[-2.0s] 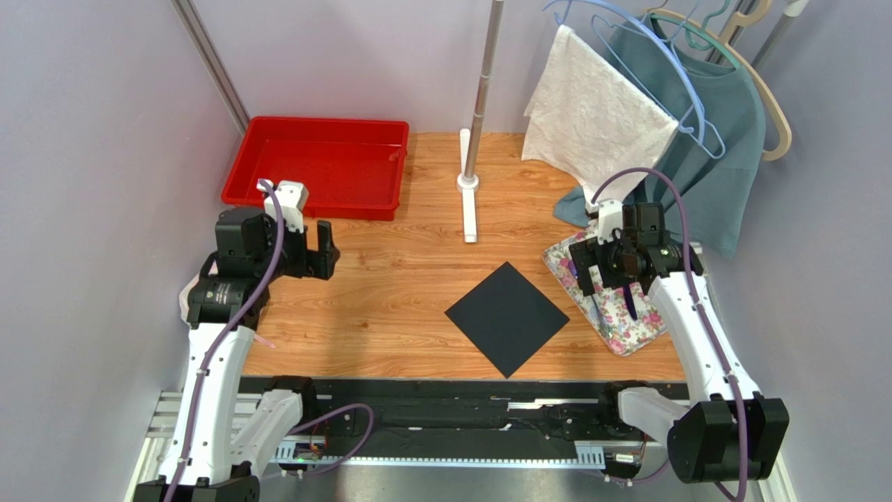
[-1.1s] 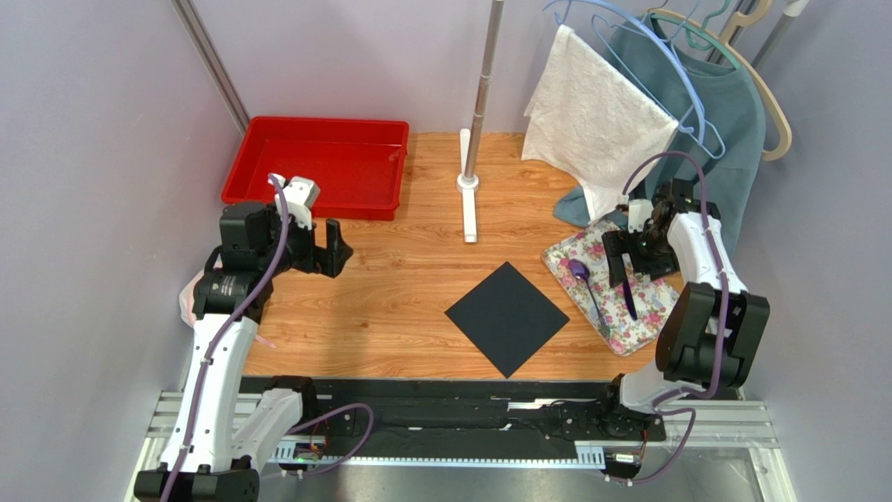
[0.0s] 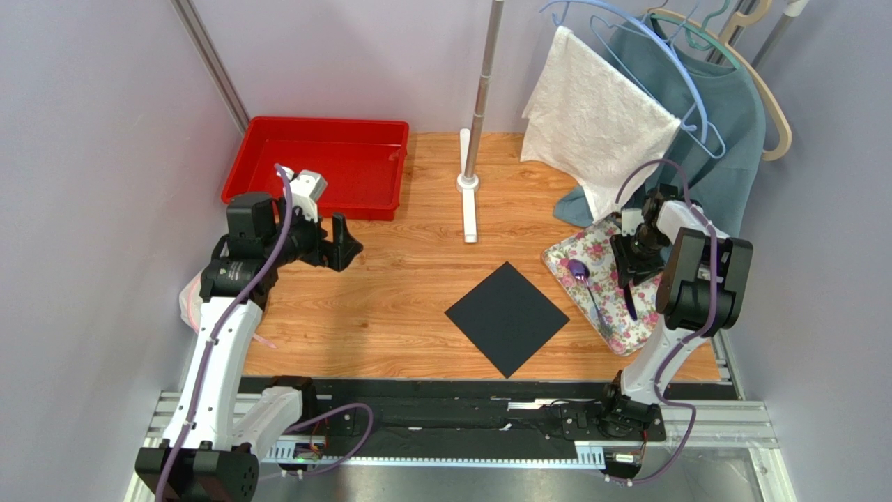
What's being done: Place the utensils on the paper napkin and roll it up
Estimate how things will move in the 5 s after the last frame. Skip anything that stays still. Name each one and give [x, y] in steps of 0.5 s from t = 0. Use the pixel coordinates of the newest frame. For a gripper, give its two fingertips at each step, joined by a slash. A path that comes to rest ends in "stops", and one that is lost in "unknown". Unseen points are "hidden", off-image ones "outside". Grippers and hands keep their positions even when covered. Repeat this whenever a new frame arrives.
dark blue knife: [624, 278] [626, 277] [611, 265] [564, 249] [520, 277] [512, 295] [507, 292] [507, 296] stops
robot's right gripper: [622, 286]/[636, 284] [627, 286]/[627, 286] [624, 275]/[625, 275] [565, 249]/[566, 249] [519, 286]/[520, 286] [513, 303]/[513, 303] [507, 299]/[507, 299] [506, 304]/[506, 304] stops

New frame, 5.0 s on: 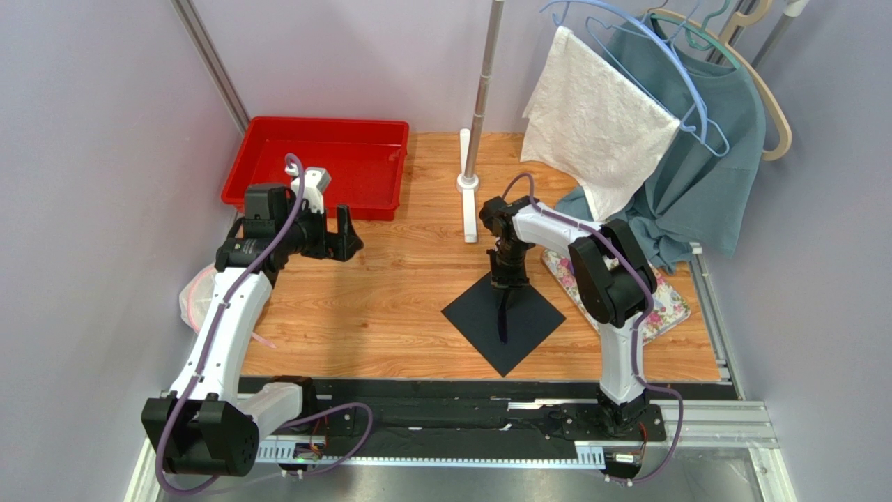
iridescent metal spoon: [591, 296] [591, 296] [591, 296] [591, 296] [591, 296] [591, 296] [591, 296] [585, 291] [508, 236] [450, 304] [449, 312]
robot's left gripper: [327, 238]/[361, 243] [327, 240]/[361, 245] [327, 240]/[361, 245] [327, 240]/[361, 245] [326, 238]/[360, 245] [323, 236]/[359, 243] [325, 235]/[360, 244] [330, 232]/[364, 243] [352, 228]/[377, 260] [396, 254]/[403, 294] [409, 265]/[412, 289]
robot's right gripper: [501, 306]/[504, 307] [497, 298]/[500, 298] [498, 298]/[501, 298] [494, 299]/[506, 300] [506, 262]/[520, 262] [582, 291]/[587, 290] [588, 292]/[595, 290] [590, 293]/[590, 293] [510, 229]/[510, 229] [447, 308]/[447, 308] [443, 322]/[443, 322]

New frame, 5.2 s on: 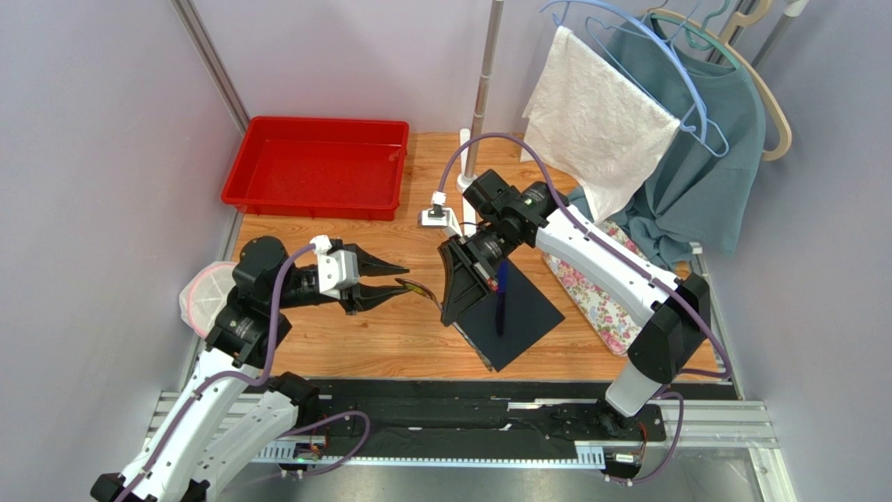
iridescent metal spoon: [449, 315] [450, 322] [450, 326] [451, 325] [456, 319] [455, 310] [456, 306] [456, 305] [456, 305] [472, 296] [499, 286]
robot's left gripper: [410, 270]/[413, 288] [411, 269]/[414, 292] [409, 275]/[411, 307] [408, 279]/[410, 302] [412, 287]/[412, 287] [412, 278]/[412, 278] [413, 284]/[413, 284] [414, 284]/[414, 284] [414, 284]/[414, 284] [403, 281]/[419, 283] [379, 240]/[406, 249]
robot's right gripper: [443, 323]/[443, 323] [443, 329]/[443, 329] [443, 333]/[443, 333] [443, 334]/[443, 334] [447, 330]/[443, 326] [505, 232]/[528, 209] [470, 284]/[481, 261] [451, 306]/[457, 288] [448, 309]/[451, 300] [453, 303]/[453, 303] [531, 282]/[531, 282]

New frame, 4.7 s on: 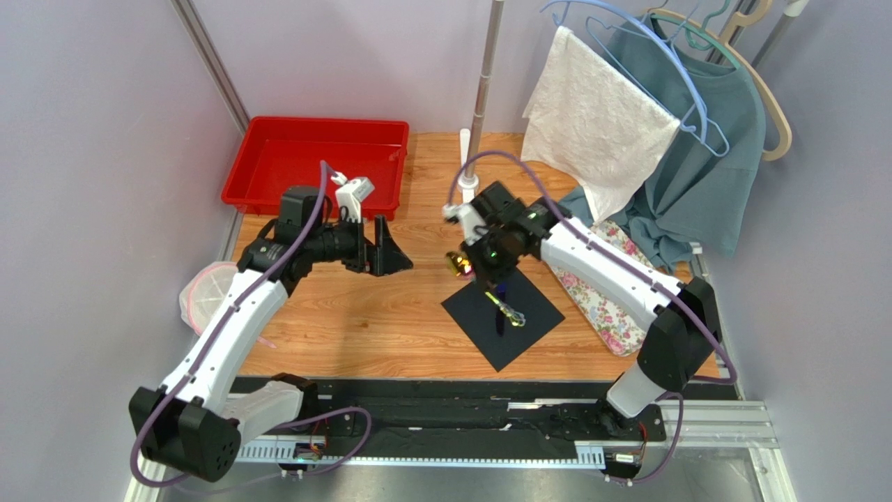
iridescent metal spoon: [486, 289] [509, 285] [513, 286] [510, 291] stops
robot's left gripper: [387, 259]/[412, 264] [380, 239]/[408, 243] [382, 242]/[409, 246] [382, 244]/[409, 248] [385, 248]/[411, 255] [447, 287]/[450, 328] [492, 323]/[489, 339] [502, 354]/[495, 369] [502, 363]/[495, 376] [502, 367]/[500, 372] [505, 359]/[505, 359]
robot's right gripper: [483, 288]/[483, 288] [522, 284]/[522, 284] [513, 285]/[513, 285] [510, 288]/[512, 288] [507, 287]/[511, 288] [507, 269]/[514, 270] [521, 288]/[525, 288] [524, 293]/[529, 294] [532, 306]/[535, 307] stops

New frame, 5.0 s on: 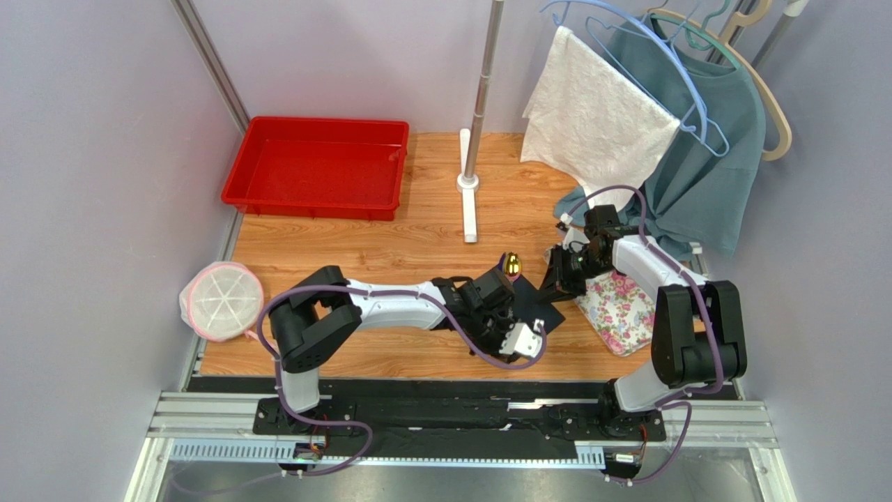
robot's left gripper: [505, 359]/[505, 359] [509, 320]/[509, 320] [507, 313]/[507, 313] [507, 311]/[507, 311] [507, 309]/[507, 309] [495, 298]/[499, 306] [504, 318]/[509, 320] [496, 327]/[500, 327] [491, 329]/[492, 329] stops
robot's right gripper: [536, 300]/[537, 301] [531, 299]/[532, 299] [527, 310]/[528, 310] [518, 323]/[519, 323] [520, 329]/[520, 329] [520, 329]/[520, 329] [520, 327]/[520, 327] [520, 327]/[520, 327] [513, 316]/[513, 316] [508, 327]/[508, 327] [517, 332]/[517, 332]

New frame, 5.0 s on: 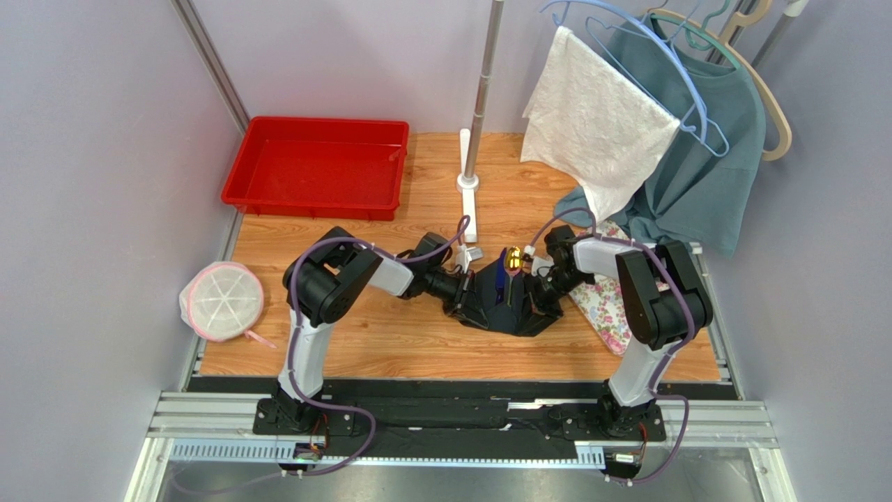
robot's left gripper: [487, 324]/[487, 324] [482, 325]/[482, 325] [477, 326]/[477, 326] [476, 326]/[476, 326] [479, 317]/[479, 317] [501, 299]/[501, 299] stops
robot's right gripper: [518, 332]/[518, 332] [522, 332]/[522, 332] [521, 325]/[521, 325] [511, 310]/[511, 310] [514, 315]/[514, 315] [514, 315]/[514, 315] [520, 307]/[527, 308] [530, 300]/[560, 302] [524, 304]/[552, 310] [513, 292]/[530, 300] [512, 293]/[531, 303]

